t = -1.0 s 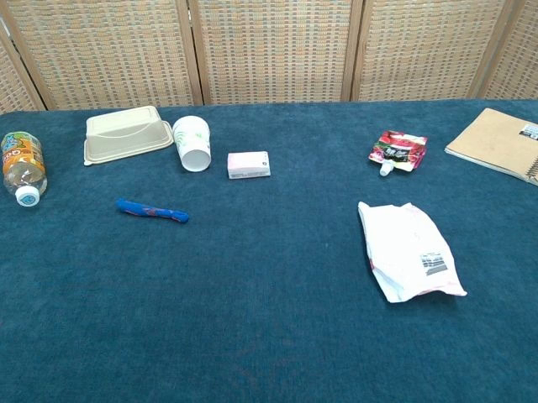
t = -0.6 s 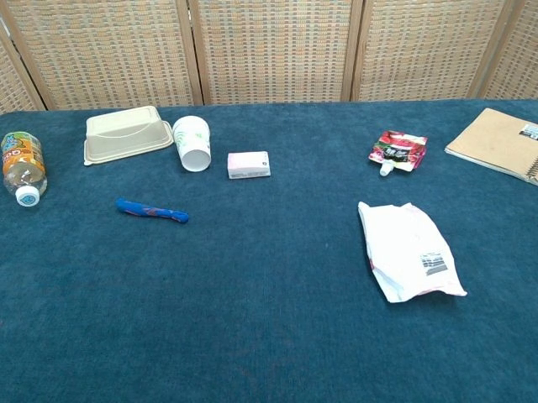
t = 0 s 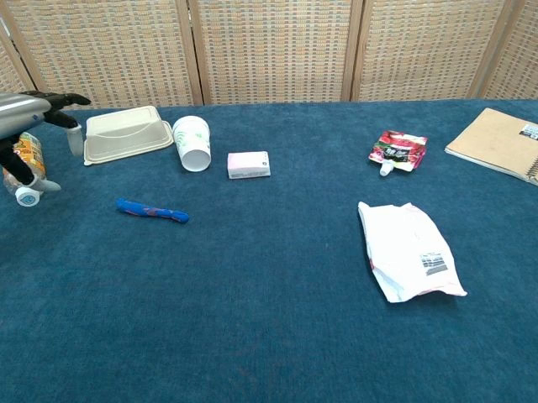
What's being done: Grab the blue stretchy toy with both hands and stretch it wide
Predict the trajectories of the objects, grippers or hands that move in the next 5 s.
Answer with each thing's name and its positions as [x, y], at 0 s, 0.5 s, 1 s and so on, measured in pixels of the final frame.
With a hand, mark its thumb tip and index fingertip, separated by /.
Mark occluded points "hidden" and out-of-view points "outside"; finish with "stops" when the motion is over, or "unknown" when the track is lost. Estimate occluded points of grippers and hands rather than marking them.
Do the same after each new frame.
blue and red stretchy toy: [152, 212] [152, 212] [152, 212] [152, 212] [151, 212] [150, 213] [151, 204] [171, 169] [272, 140] [356, 136] [386, 135]
left robot hand: [59, 187]/[77, 154] [108, 202]/[123, 185] [120, 212]/[134, 197] [128, 215]/[141, 201] [129, 215]/[139, 203] [129, 217]/[137, 206] [129, 208]/[137, 200] [151, 180]/[157, 168] [249, 165]/[254, 150] [330, 166]/[333, 151] [358, 166]/[359, 152]
right robot hand: outside outside outside outside outside outside outside outside outside [497, 126]/[466, 77] [431, 143]/[410, 95]

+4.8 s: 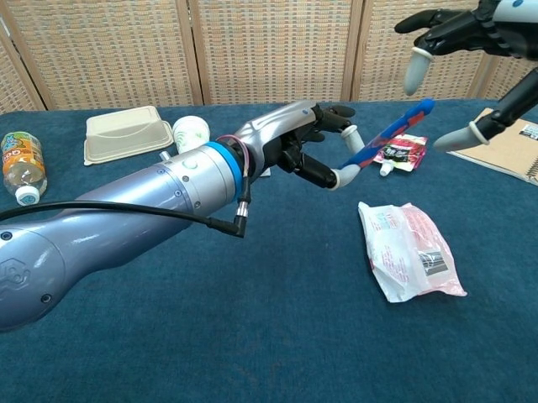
blue and red stretchy toy: [386, 137] [386, 133] [387, 135] [387, 137] [388, 138] [388, 135] [376, 125] [354, 109] [308, 91] [269, 77] hidden
left robot hand: [358, 167]/[360, 153] [357, 165]/[359, 151] [355, 165]/[358, 152] [357, 167]/[359, 154] [357, 168]/[360, 154] [355, 163]/[358, 150] [312, 146]/[316, 137] [204, 113]/[210, 107] outside outside outside
right robot hand: [435, 146]/[409, 93] [424, 139]/[411, 99] [420, 129]/[414, 103] [415, 125]/[411, 105] [415, 122]/[410, 109] [417, 120]/[412, 108] [438, 111]/[432, 101] [503, 112]/[500, 102] outside outside outside

